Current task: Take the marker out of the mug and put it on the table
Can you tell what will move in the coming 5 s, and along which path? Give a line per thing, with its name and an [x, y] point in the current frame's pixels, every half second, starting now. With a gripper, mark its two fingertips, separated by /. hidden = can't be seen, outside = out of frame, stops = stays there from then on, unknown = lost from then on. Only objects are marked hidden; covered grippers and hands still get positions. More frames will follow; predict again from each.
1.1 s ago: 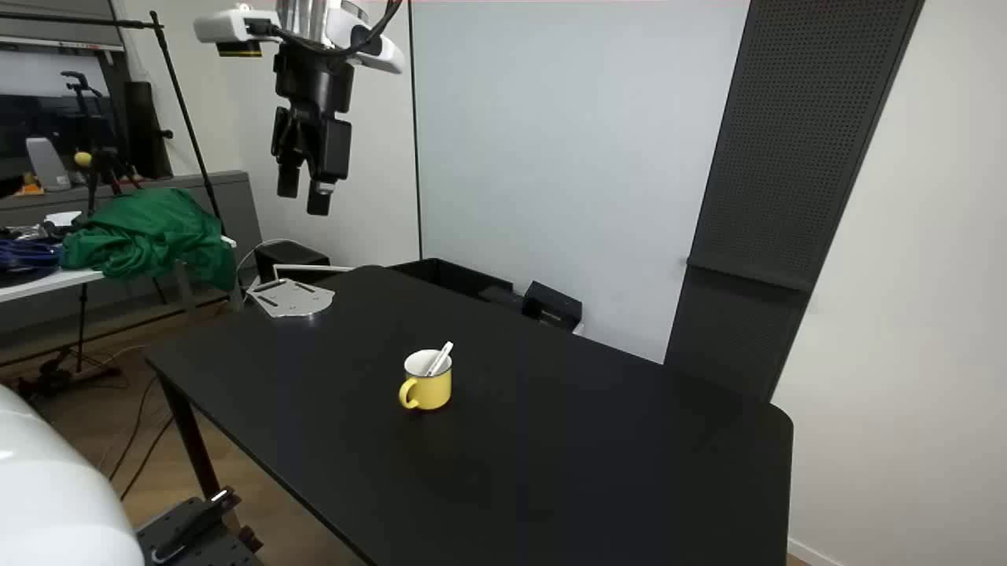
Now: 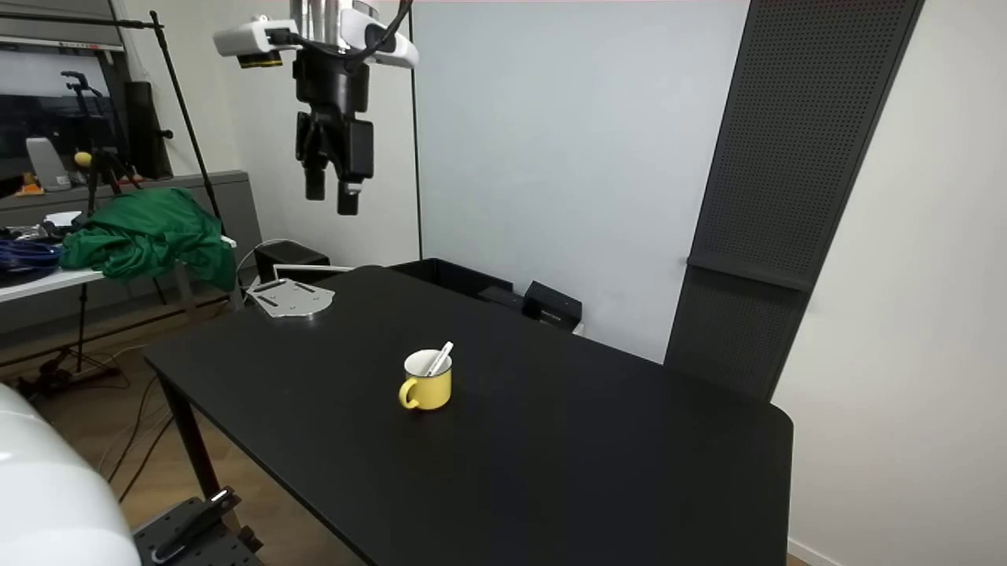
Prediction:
gripper: [350, 213]/[320, 199] [451, 231]/[416, 223] [458, 266]/[425, 255] [451, 296]/[419, 284] [459, 314]/[428, 302] [459, 314]/[428, 302] [470, 337]/[438, 325] [463, 348]/[430, 336] [460, 350]/[432, 340] [453, 351]/[441, 347] [453, 345]/[447, 343]

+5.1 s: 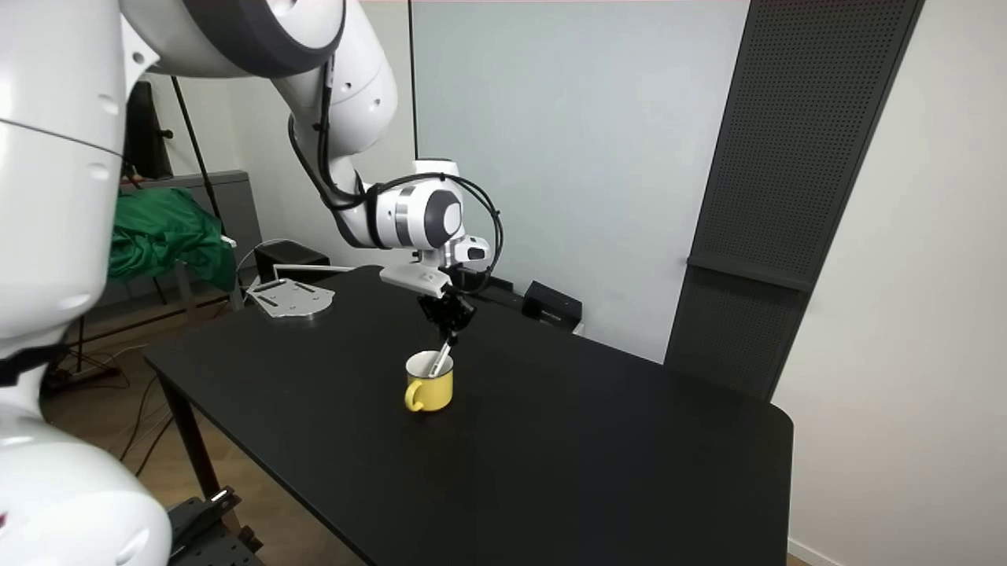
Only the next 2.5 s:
white marker with blue cap: [436, 365] [431, 339] [446, 337] [462, 359] [471, 388] [471, 398]
gripper: [453, 343]/[446, 340] [447, 314]/[440, 311] [469, 307]/[462, 304] [492, 339]/[486, 336] [496, 368]/[490, 364] [494, 376]/[487, 372]

